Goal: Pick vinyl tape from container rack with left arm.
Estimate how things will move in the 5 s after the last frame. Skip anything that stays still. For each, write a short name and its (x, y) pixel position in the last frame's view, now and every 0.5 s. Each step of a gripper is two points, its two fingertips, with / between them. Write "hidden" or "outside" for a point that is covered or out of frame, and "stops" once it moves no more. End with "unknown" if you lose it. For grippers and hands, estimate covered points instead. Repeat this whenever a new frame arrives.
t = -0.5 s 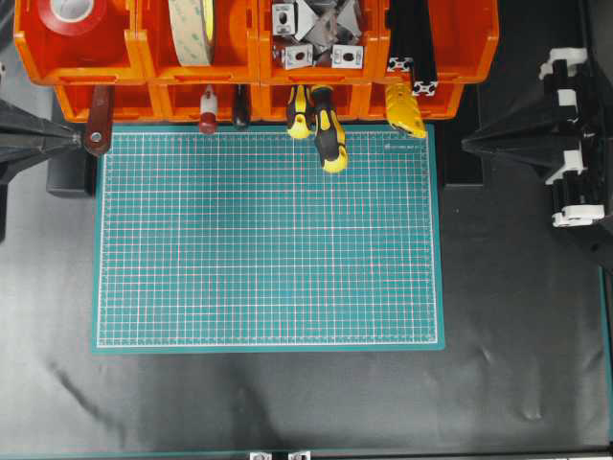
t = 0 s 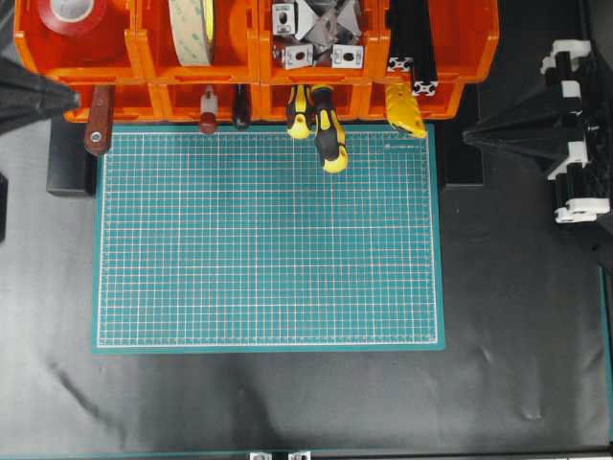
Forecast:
red vinyl tape roll: (73, 8) (73, 7) (73, 6) (73, 6) hidden hidden (172, 117) hidden hidden (244, 234) hidden
robot's left gripper: (79, 91)/(79, 100) (78, 32)/(79, 42) outside/(78, 69) outside/(95, 66) (86, 2)/(93, 67) outside/(83, 23) (139, 80)/(135, 110) (232, 223)/(226, 246) (235, 240)/(230, 259) (250, 249)/(245, 267) (256, 228)/(240, 290)

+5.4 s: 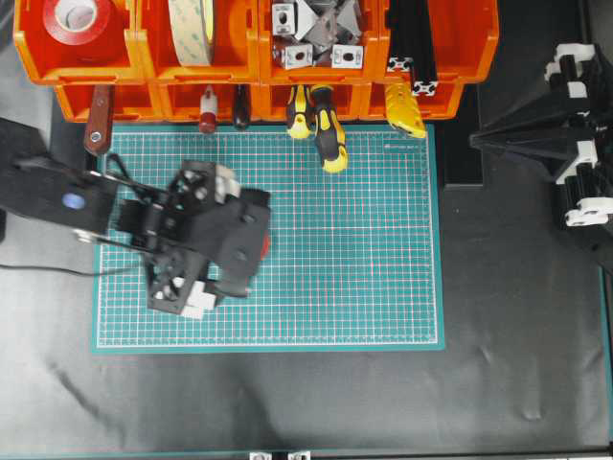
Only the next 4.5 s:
robot's left gripper: (250, 223)/(235, 289) (155, 190)/(139, 269) (10, 133)/outside outside outside outside outside (2, 119)/outside (9, 119)/outside (34, 134)/(8, 209)
robot's right gripper: (483, 141)/(482, 129) (484, 141)/(482, 129) (484, 141)/(482, 129) (483, 143)/(481, 131) (489, 138)/(487, 126) (495, 136)/(493, 123) (508, 133)/(506, 120) (500, 140)/(498, 128) stops

